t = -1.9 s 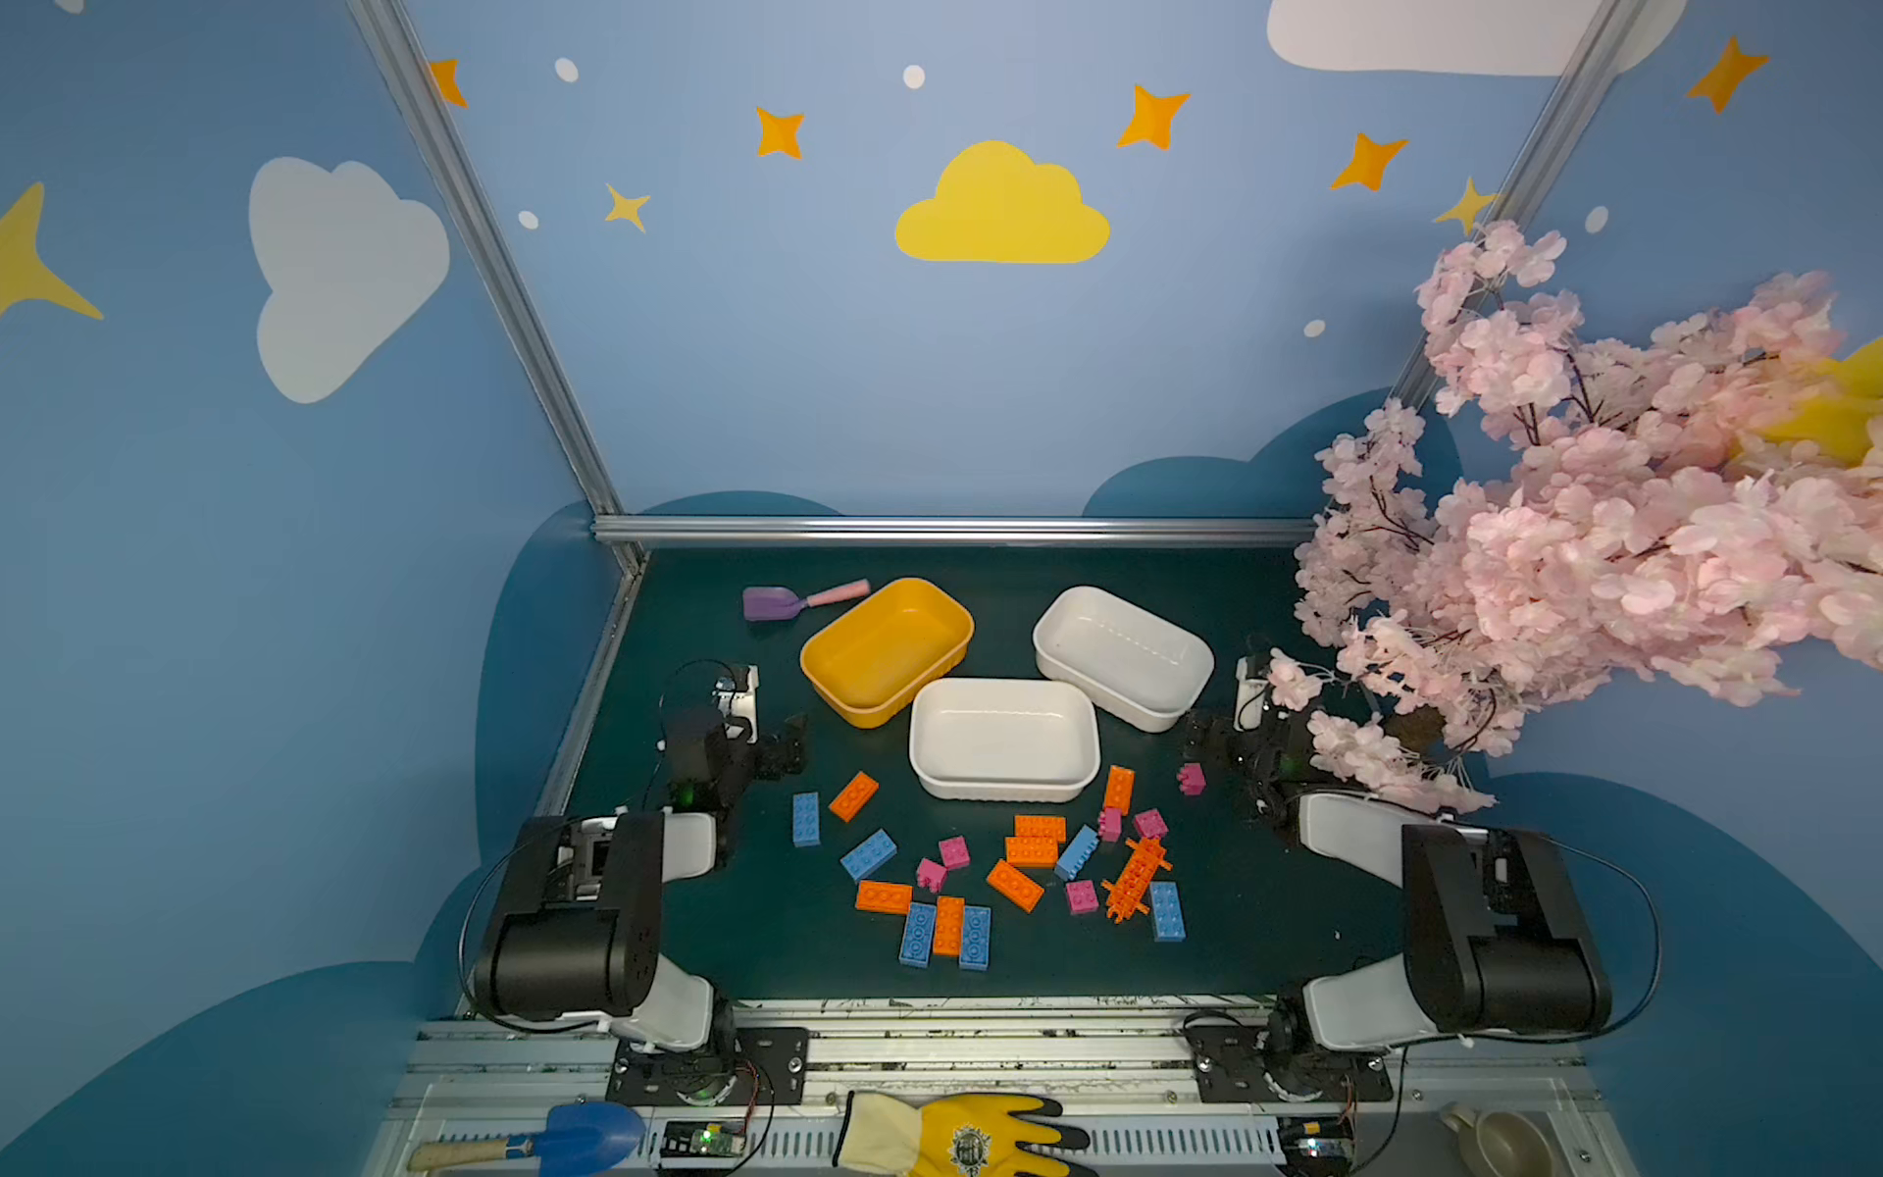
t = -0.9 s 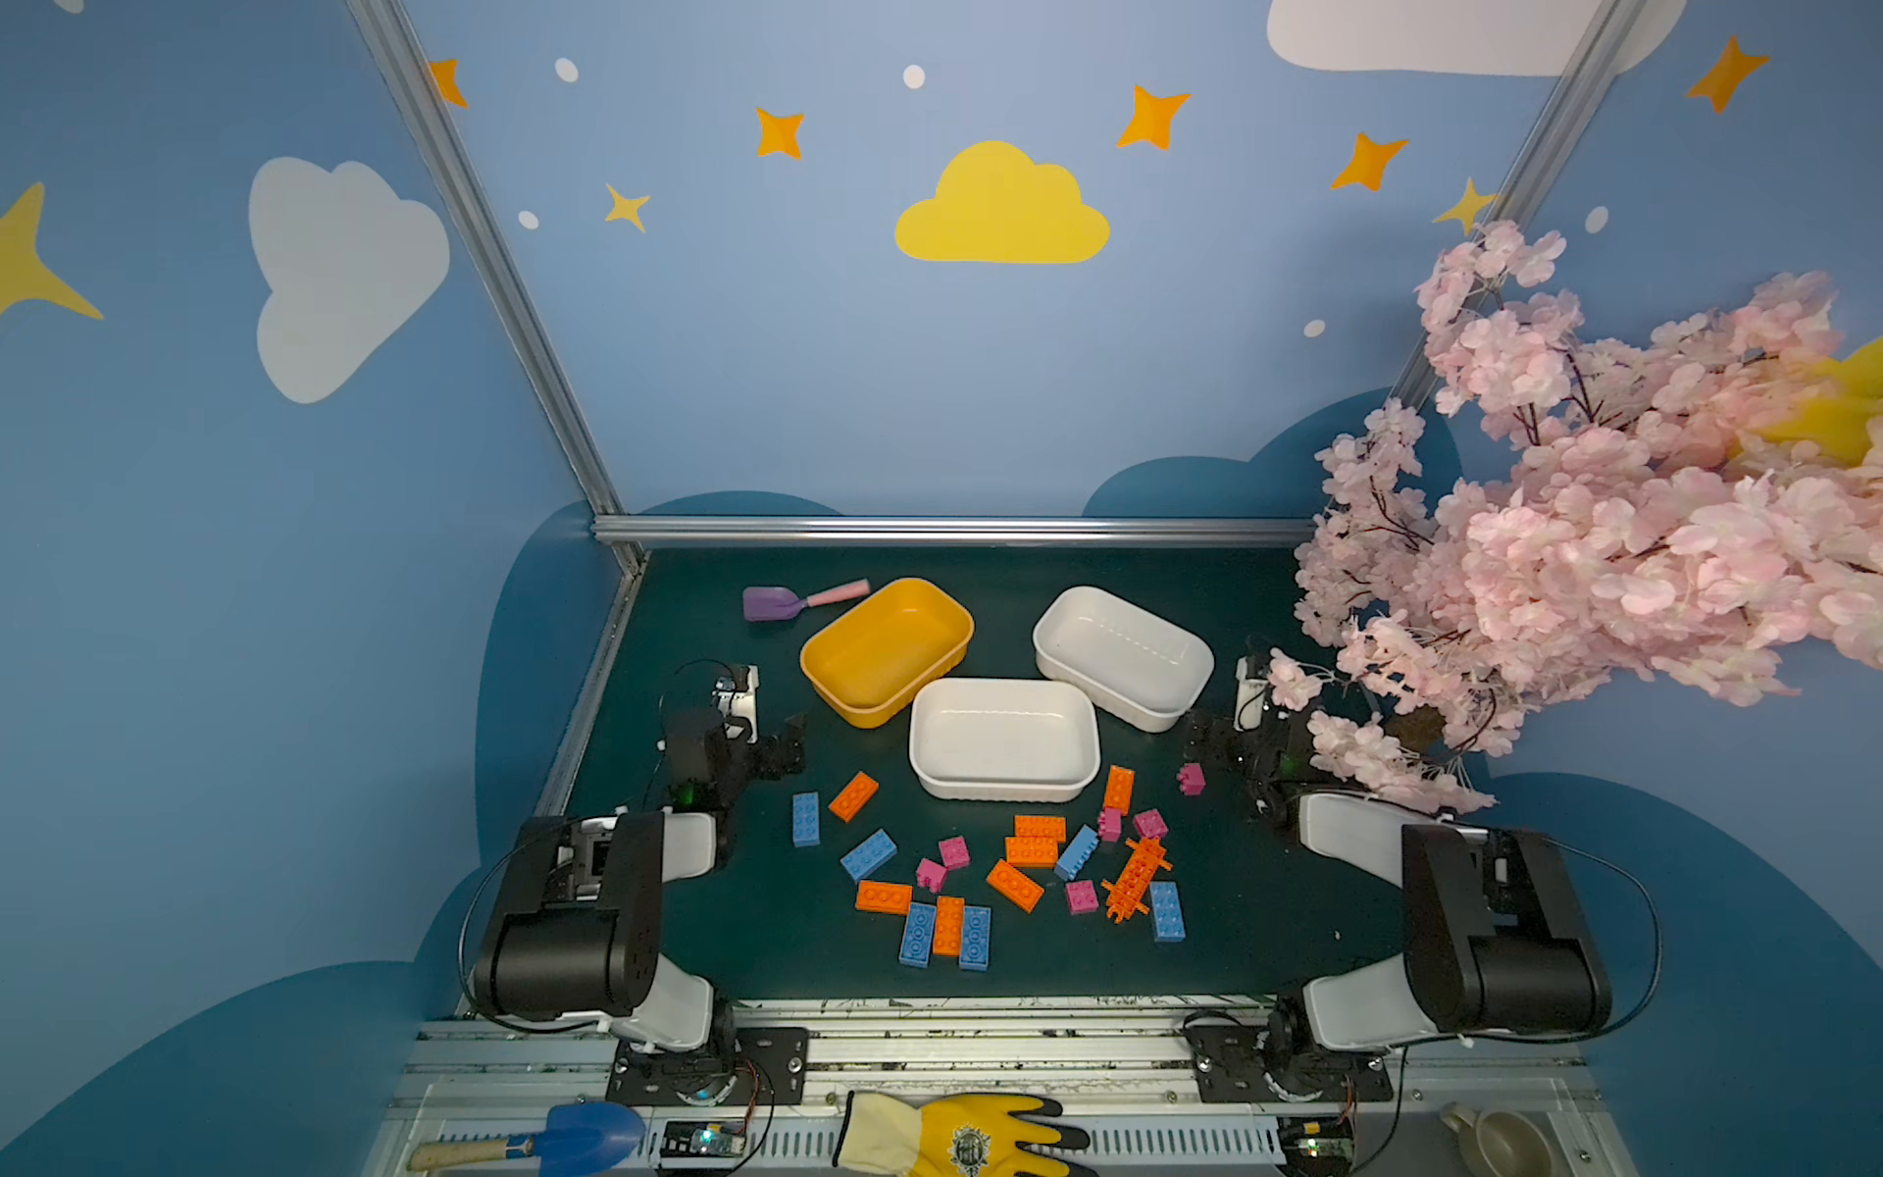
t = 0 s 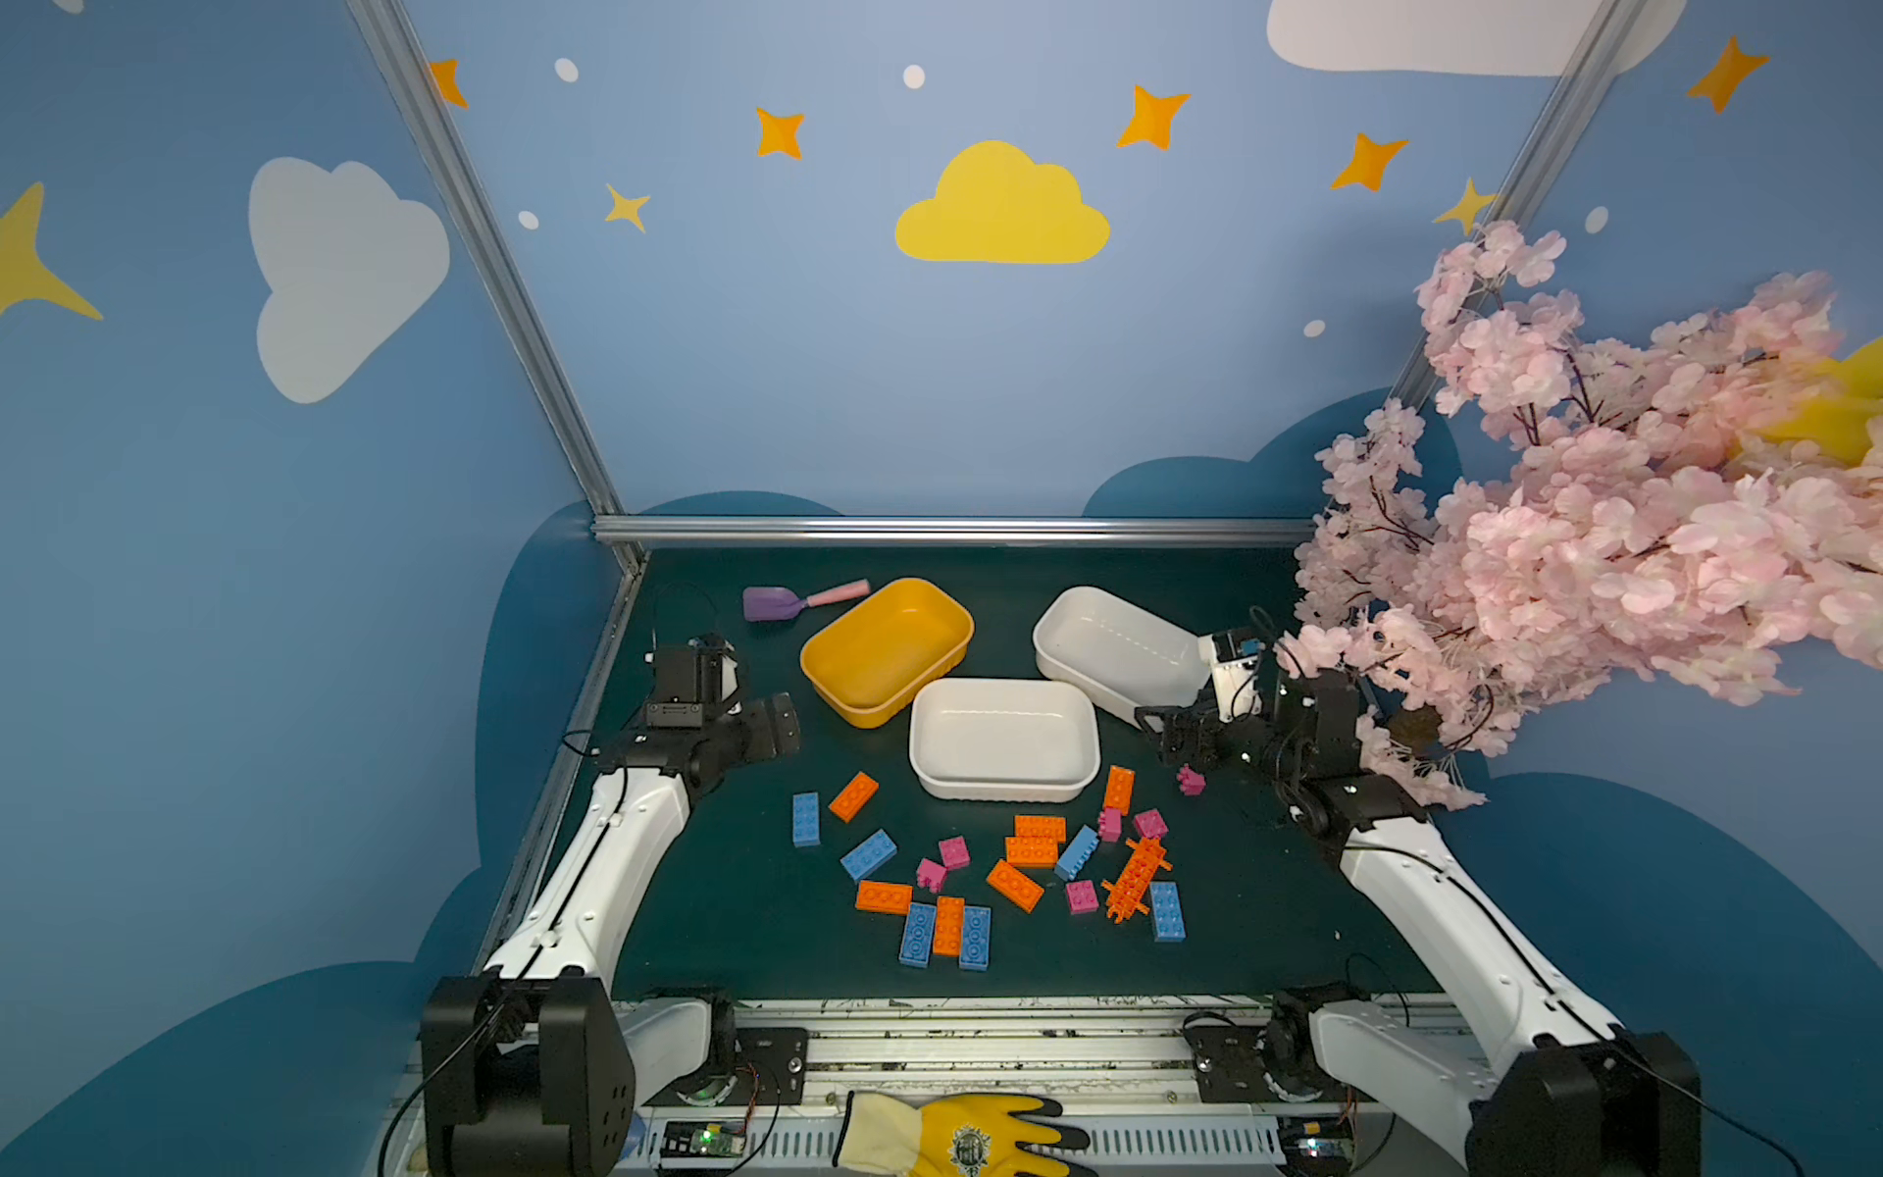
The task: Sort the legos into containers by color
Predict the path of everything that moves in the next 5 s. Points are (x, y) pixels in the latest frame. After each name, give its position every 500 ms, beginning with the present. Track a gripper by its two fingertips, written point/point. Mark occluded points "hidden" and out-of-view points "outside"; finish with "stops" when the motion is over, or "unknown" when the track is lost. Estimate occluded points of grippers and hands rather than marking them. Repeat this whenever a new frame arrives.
blue lego brick: (806, 818) (806, 818) (806, 818) hidden hidden (844, 674) (847, 679) hidden hidden (847, 680) hidden
robot's left gripper: (723, 735)/(795, 719) (773, 825)/(845, 804) (775, 833)/(820, 822) (788, 827)/(810, 823) (808, 709)/(830, 707) (843, 657)/(863, 660) (831, 664)/(872, 675) (819, 732)/(871, 749) (825, 786)/(874, 807) (842, 794)/(861, 803) (860, 730)/(880, 737)
robot's right gripper: (1138, 711)/(1197, 697) (1080, 782)/(1125, 753) (1041, 819)/(1083, 783) (1038, 806)/(1082, 770) (1034, 755)/(1078, 728) (1028, 721)/(1071, 697) (1031, 719)/(1074, 696) (1030, 725)/(1069, 701) (1029, 748)/(1067, 725) (1040, 759)/(1078, 736) (1053, 742)/(1092, 723)

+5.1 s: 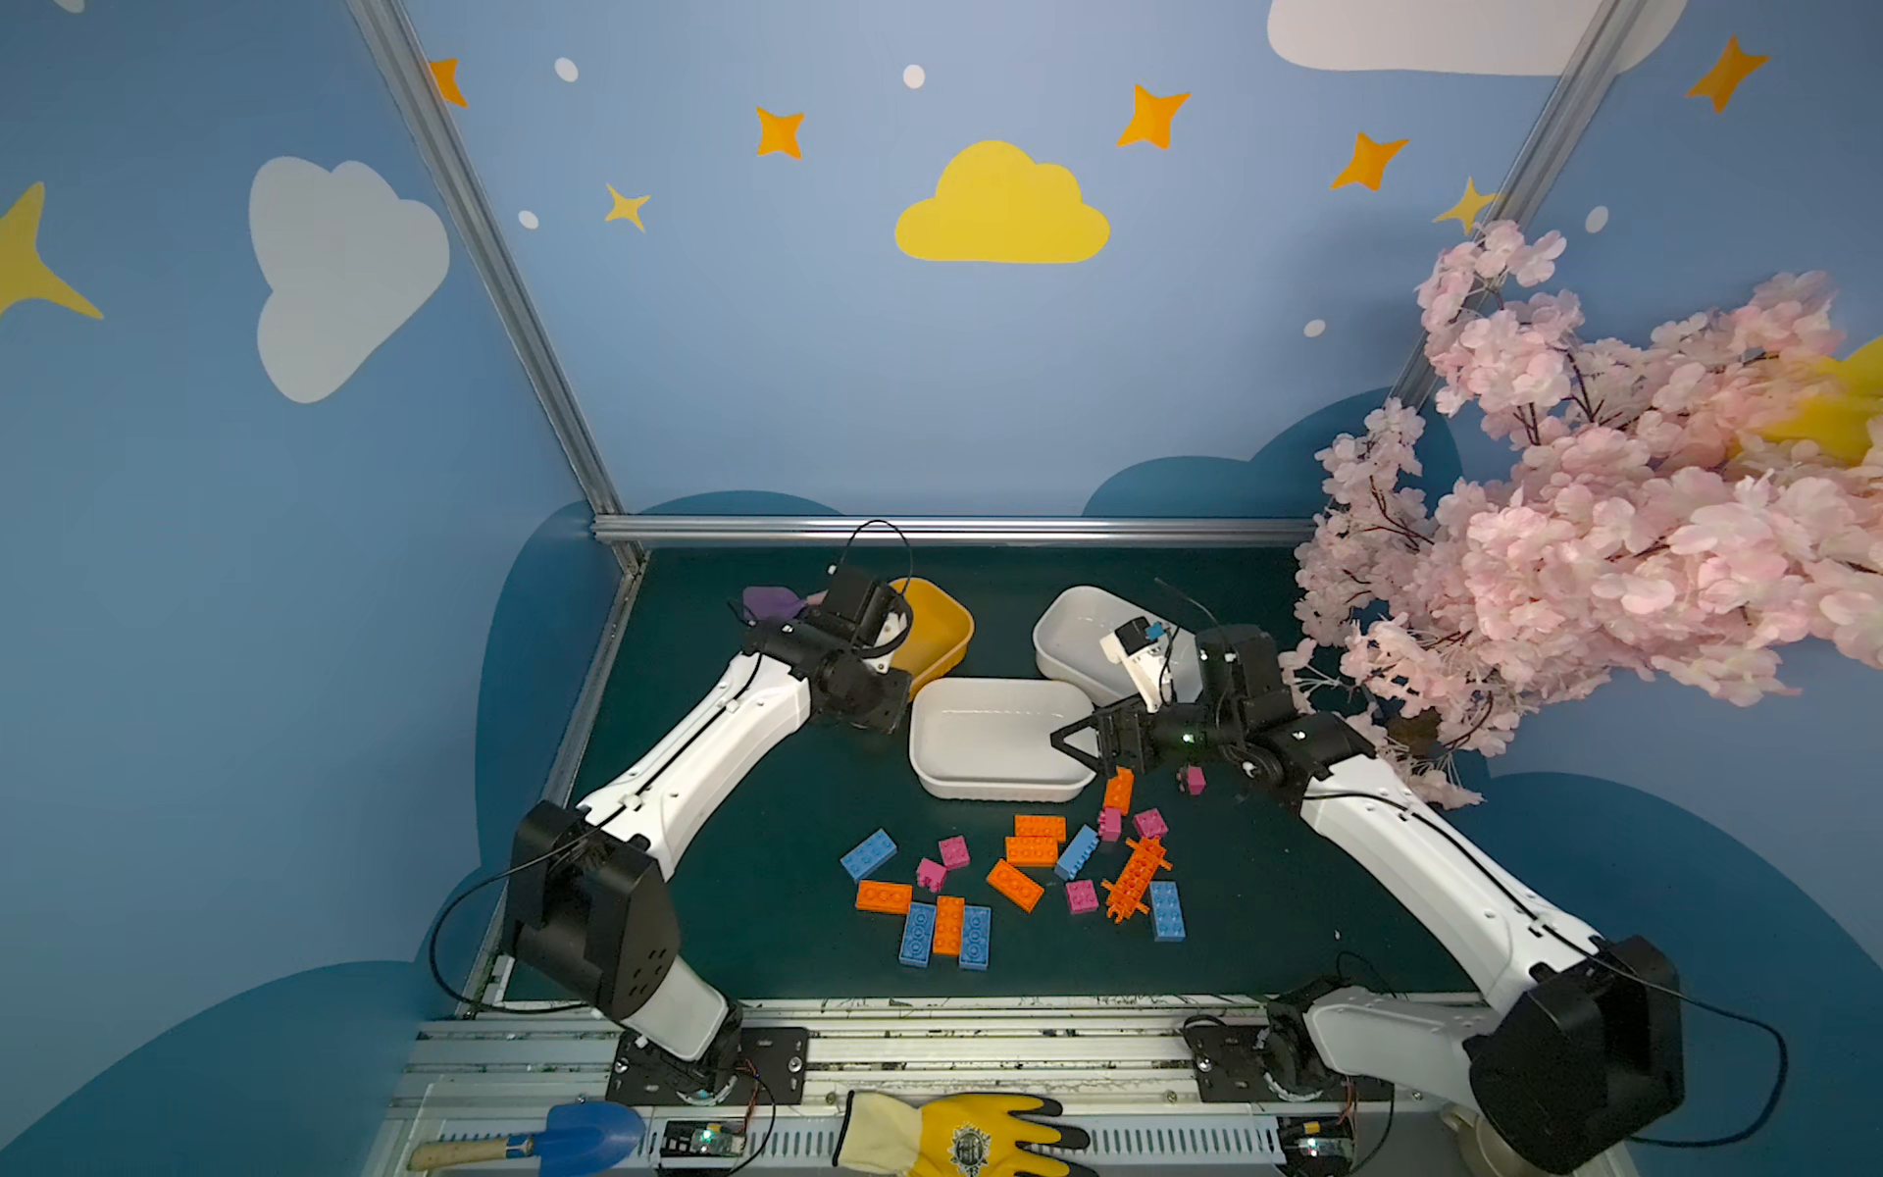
blue lego brick: (868, 853) (868, 853) (868, 853) (868, 853) (868, 853) (868, 853) (881, 776) (893, 678) (871, 657) (877, 668) hidden
robot's left gripper: (878, 703)/(898, 709) (941, 726)/(963, 731) (921, 725)/(966, 733) (863, 782)/(906, 811) (854, 845)/(889, 875) (861, 850)/(879, 866) (877, 761)/(896, 773) (883, 665)/(902, 674) (860, 649)/(881, 651) (848, 655)/(887, 657) (856, 726)/(914, 733)

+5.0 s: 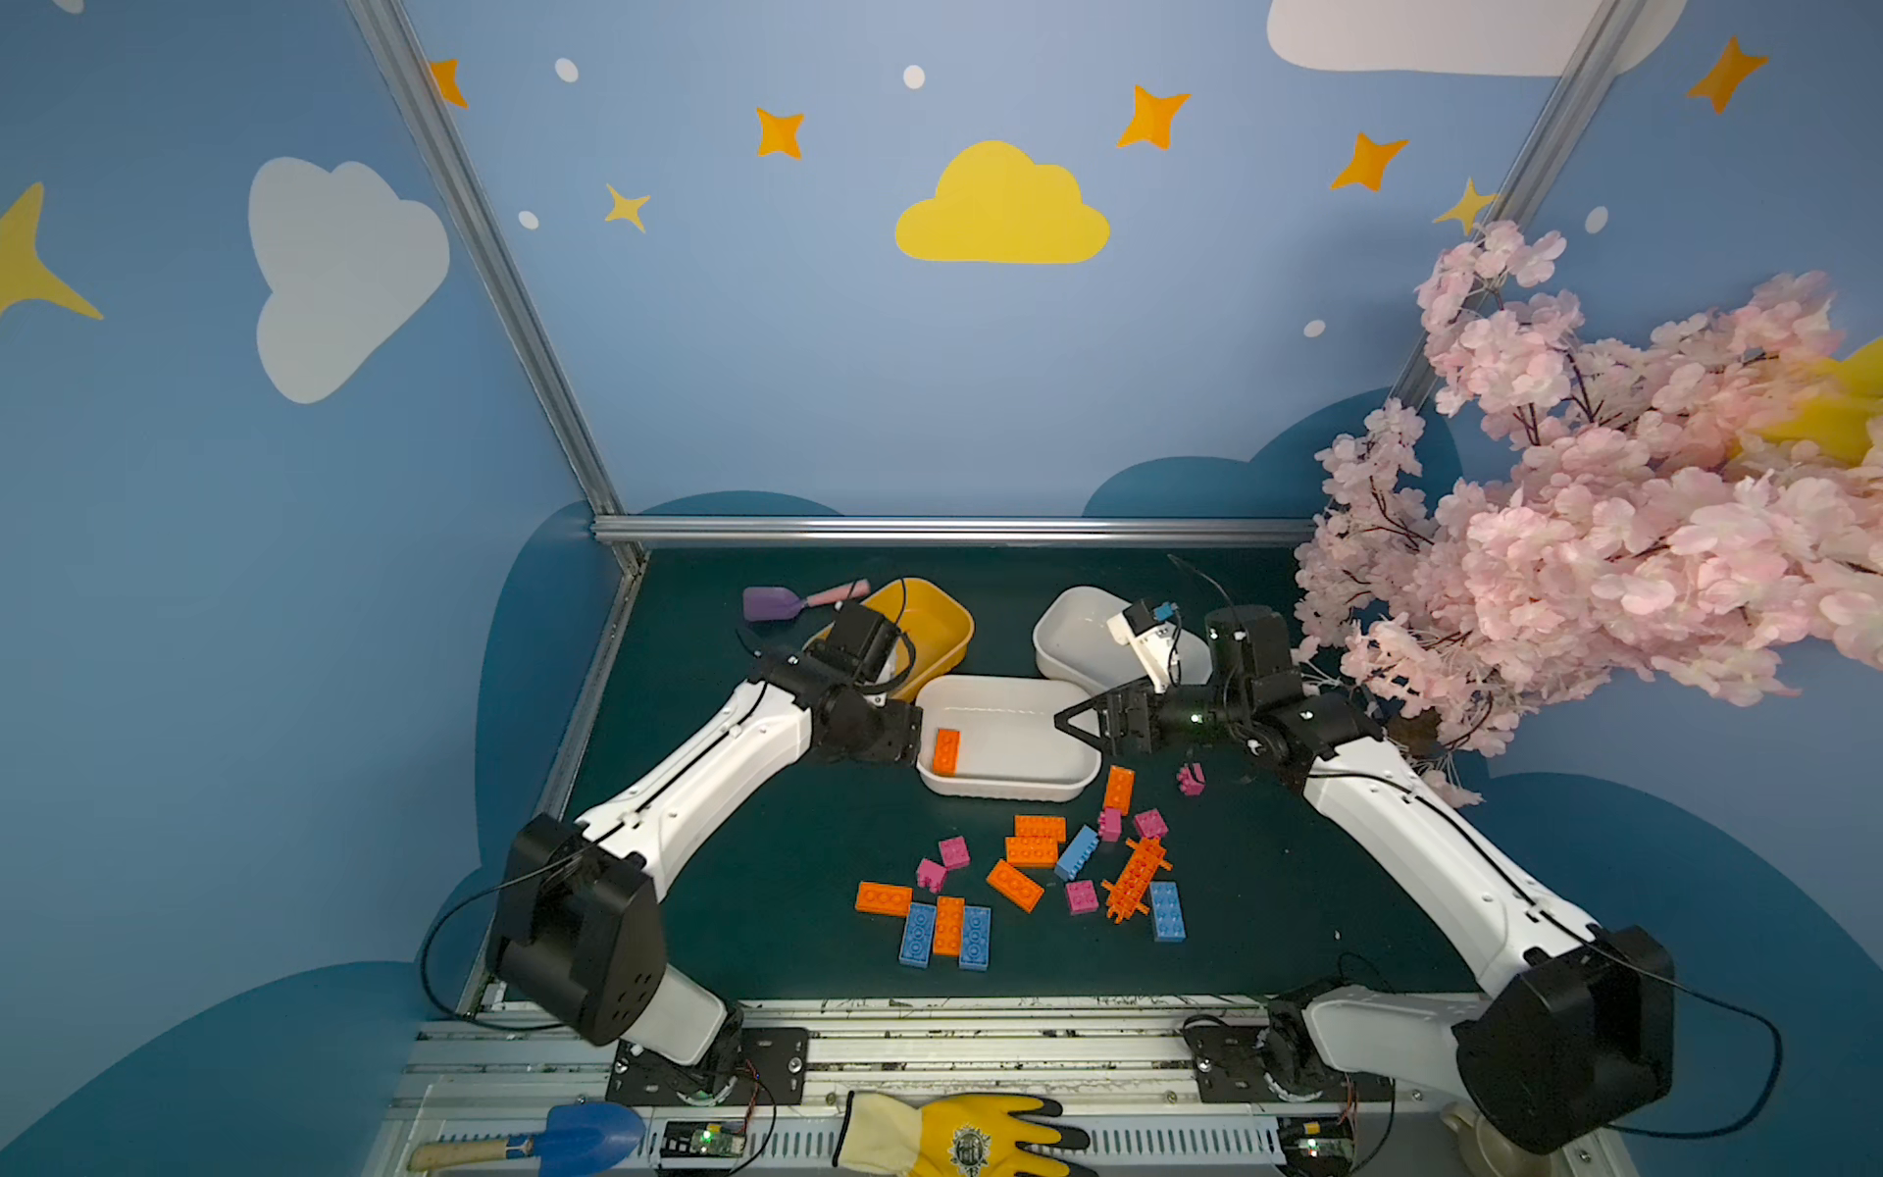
orange lego brick: (883, 897) (883, 897) (883, 897) (884, 894) (892, 851) (933, 756) (980, 733) (980, 733) hidden (980, 733) (980, 733)
robot's left gripper: (856, 741)/(914, 747) (833, 875)/(886, 834) (858, 916)/(897, 865) (876, 913)/(895, 884) (883, 851)/(899, 834) (939, 732)/(960, 726) (973, 730)/(993, 727) (952, 725)/(999, 727) (908, 788)/(972, 805) (876, 867)/(941, 863) (904, 878)/(939, 847)
robot's right gripper: (1056, 720)/(1091, 706) (1049, 736)/(1082, 718) (1048, 746)/(1081, 727) (1050, 751)/(1083, 733) (1062, 741)/(1097, 725) (1078, 723)/(1115, 710) (1090, 711)/(1127, 699) (1095, 712)/(1133, 701) (1095, 716)/(1129, 703) (1089, 727)/(1122, 713) (1085, 731)/(1117, 717)

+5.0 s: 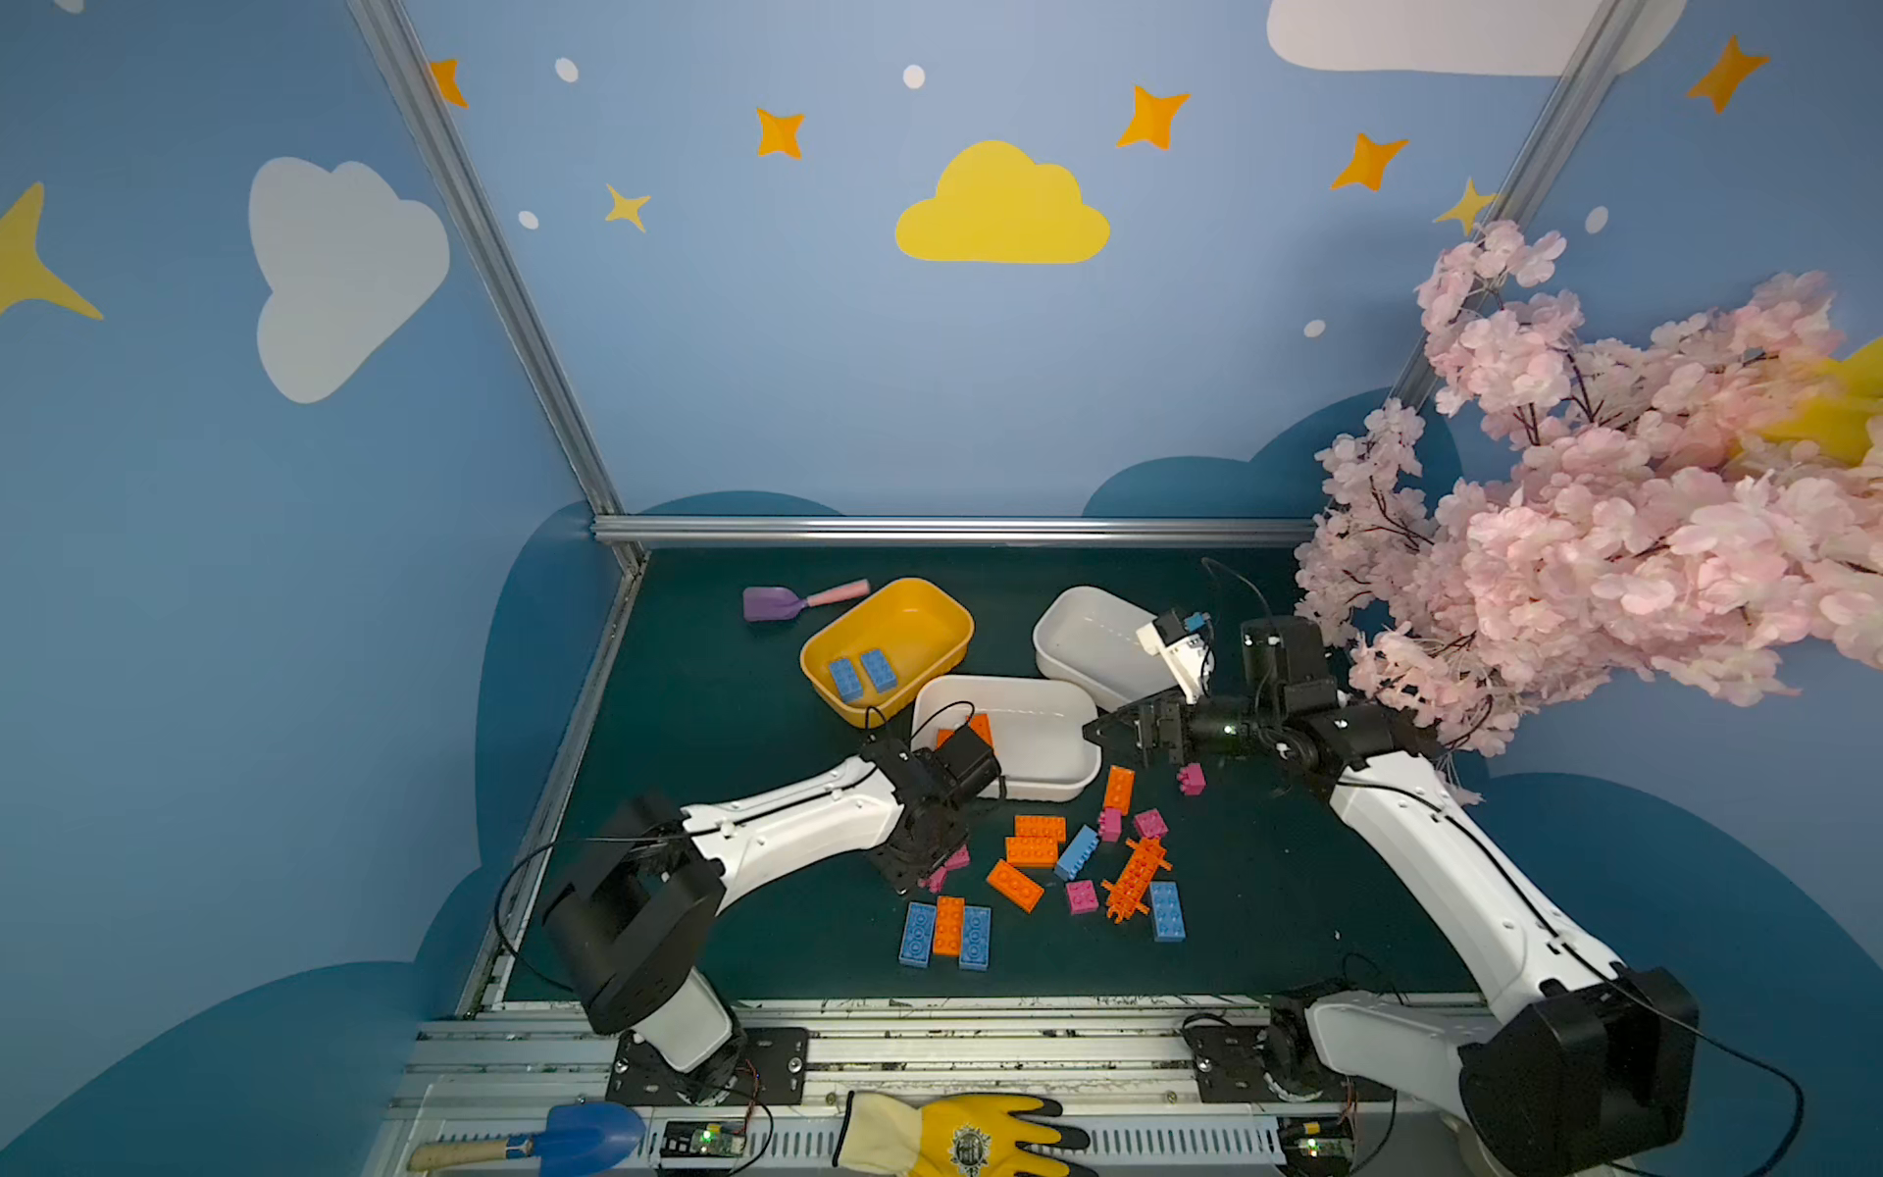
small pink lego brick: (930, 874) hidden hidden hidden hidden hidden hidden (1065, 656) stops
robot's left gripper: (905, 878)/(939, 847) (915, 884)/(937, 861) (915, 885)/(928, 873) (950, 766)/(966, 760) (1047, 655)/(1061, 654) (1072, 624)/(1085, 626) (1063, 622)/(1092, 633) (1023, 633)/(1083, 655) (909, 806)/(979, 828) (874, 918)/(939, 934) (881, 927)/(925, 939)
robot's right gripper: (1085, 731)/(1116, 717) (1083, 733)/(1115, 720) (1084, 734)/(1115, 721) (1097, 723)/(1130, 713) (1113, 708)/(1148, 703) (1124, 700)/(1161, 696) (1133, 699)/(1170, 692) (1131, 713)/(1167, 706) (1113, 731)/(1147, 723) stops

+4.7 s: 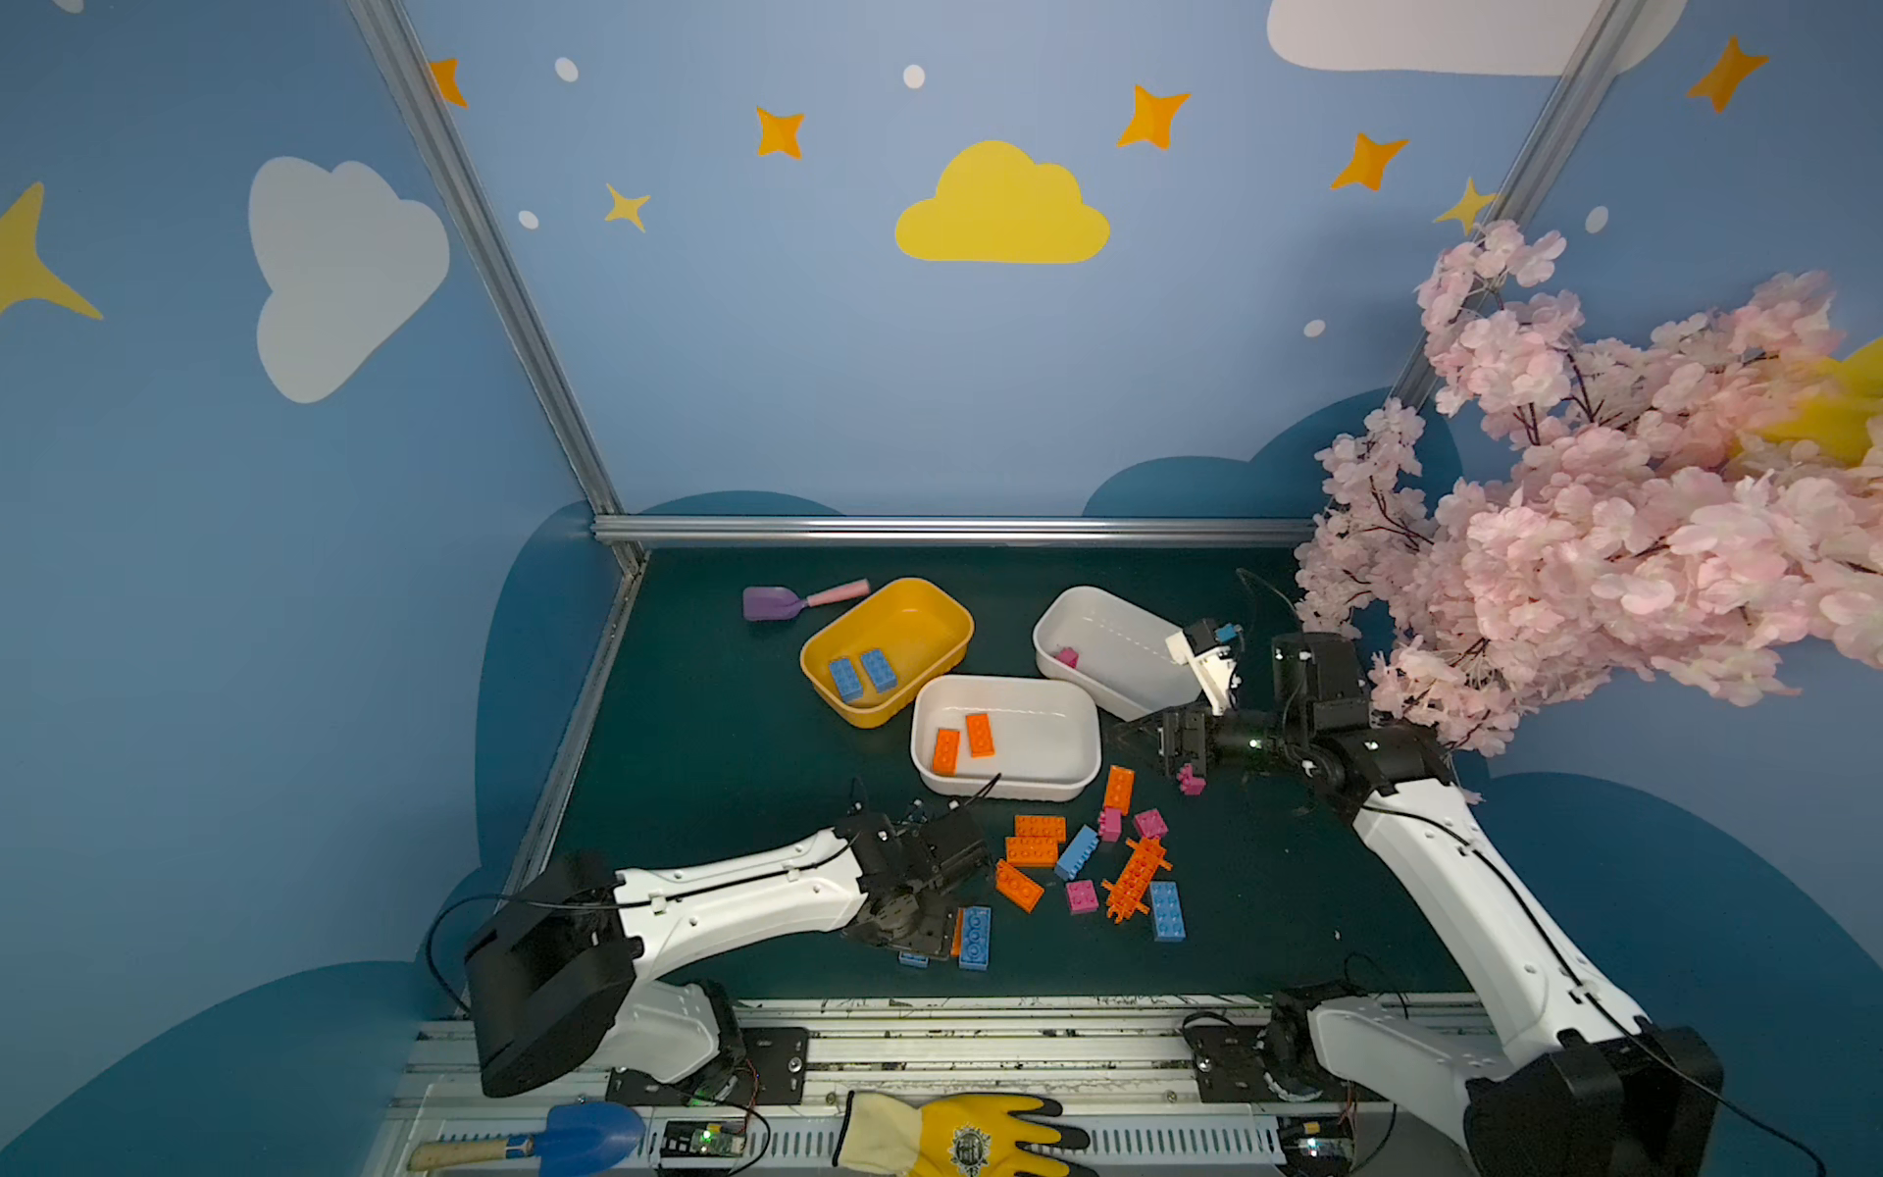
blue lego brick: (918, 933) (910, 933) (897, 924) (887, 783) (877, 642) (883, 633) (888, 630) hidden hidden (891, 627) (891, 627)
robot's left gripper: (877, 922)/(936, 936) (881, 926)/(922, 937) (885, 920)/(907, 925) (873, 735)/(895, 737) (863, 625)/(882, 626) (870, 628)/(888, 627) (865, 613)/(889, 619) (863, 605)/(915, 621) (867, 781)/(930, 794) (899, 846)/(963, 846) (928, 848)/(967, 846)
robot's right gripper: (1108, 736)/(1142, 727) (1109, 737)/(1143, 729) (1109, 737)/(1144, 729) (1102, 726)/(1135, 722) (1074, 729)/(1105, 724) (1062, 736)/(1093, 732) (1058, 736)/(1090, 732) (1060, 735)/(1092, 729) (1068, 743)/(1100, 733) (1075, 776)/(1108, 766) (1082, 785)/(1117, 775)

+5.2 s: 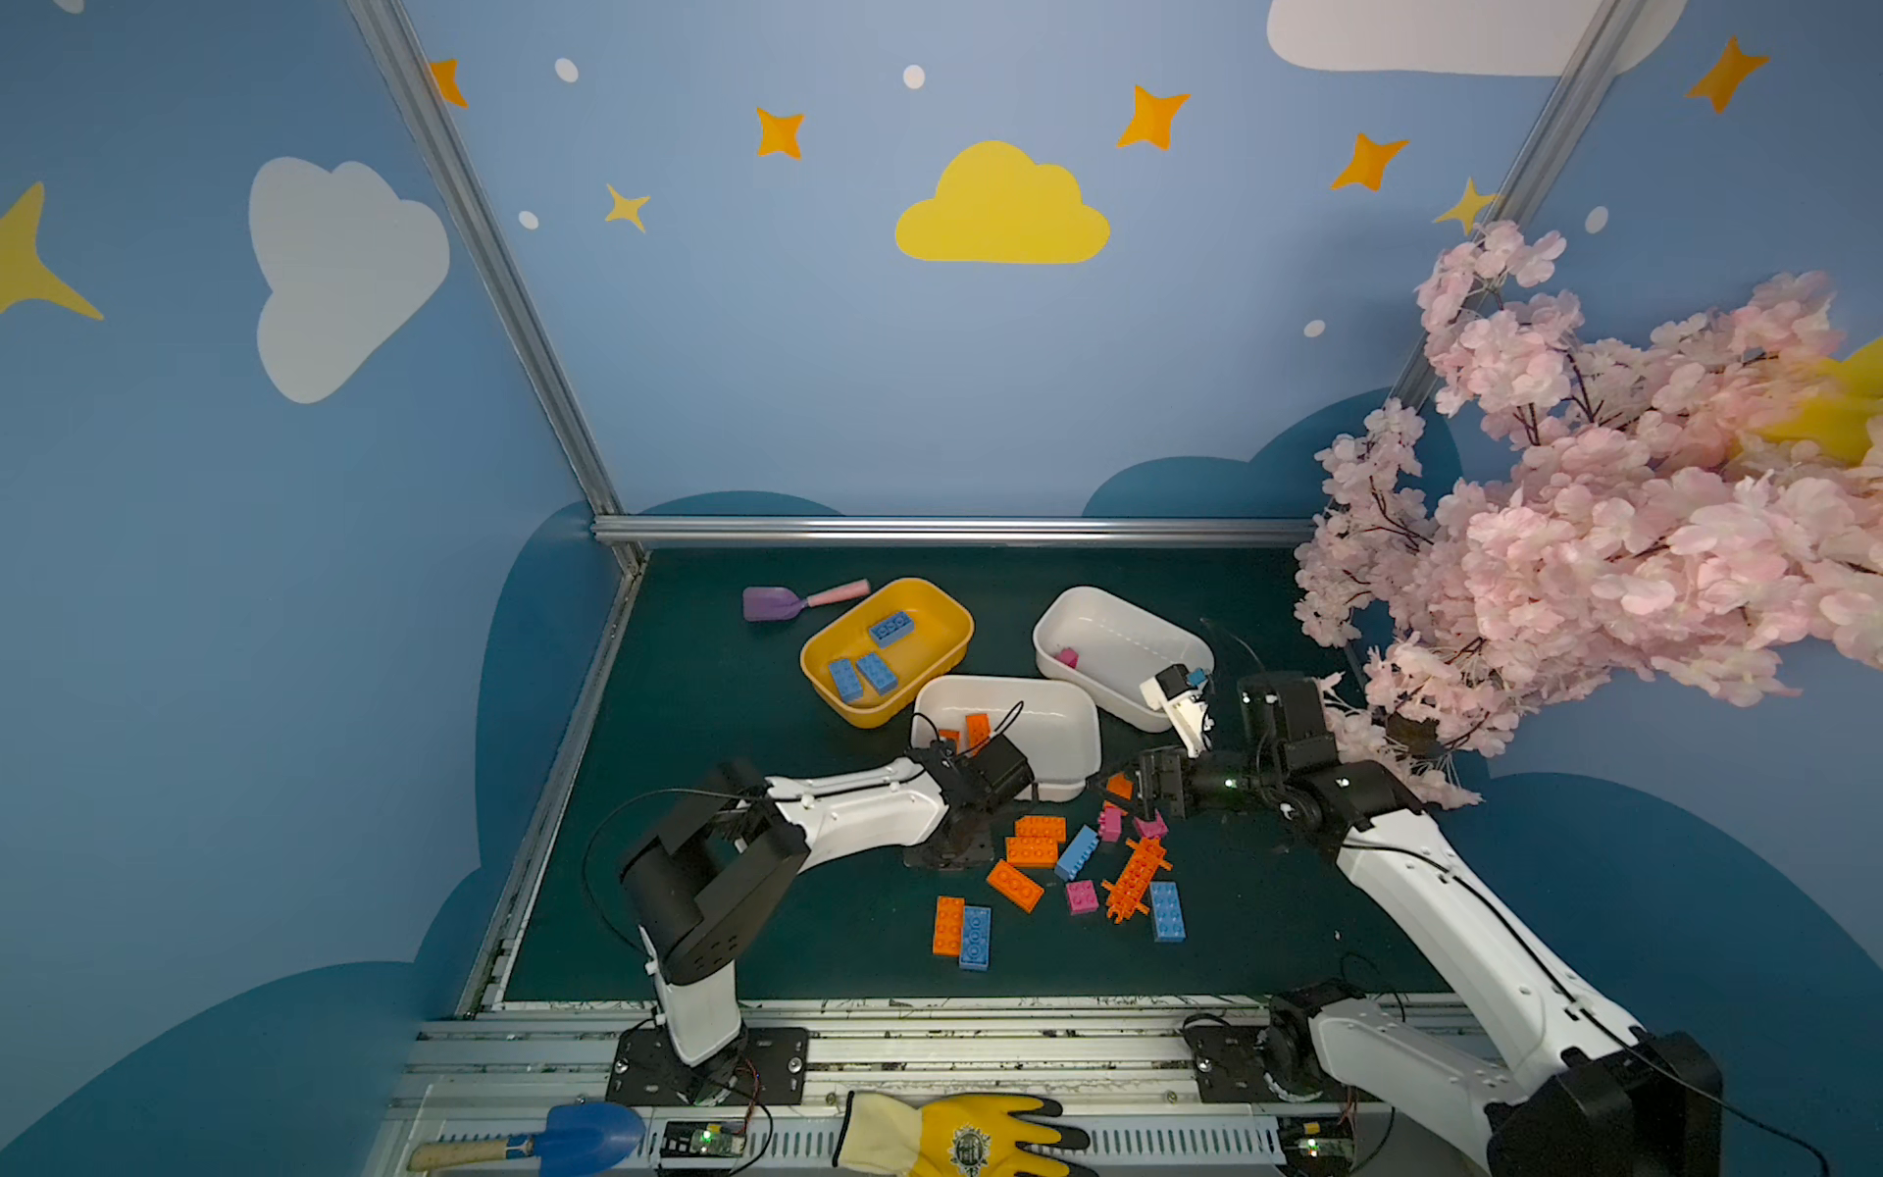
small pink lego brick: (953, 853) hidden hidden hidden (1106, 647) (1127, 641) stops
robot's left gripper: (938, 850)/(959, 849) (971, 757)/(994, 760) (1045, 651)/(1064, 654) (1082, 612)/(1099, 616) (1070, 608)/(1110, 622) (1001, 654)/(1056, 670) (896, 840)/(958, 851) (886, 921)/(945, 930) (910, 932)/(968, 944) (930, 929)/(964, 938) (933, 884)/(953, 891)
robot's right gripper: (1088, 782)/(1123, 774) (1103, 768)/(1139, 764) (1119, 733)/(1157, 730) (1126, 719)/(1165, 720) (1127, 718)/(1166, 719) (1128, 725)/(1163, 722) (1113, 739)/(1148, 732) (1104, 754)/(1140, 747) stops

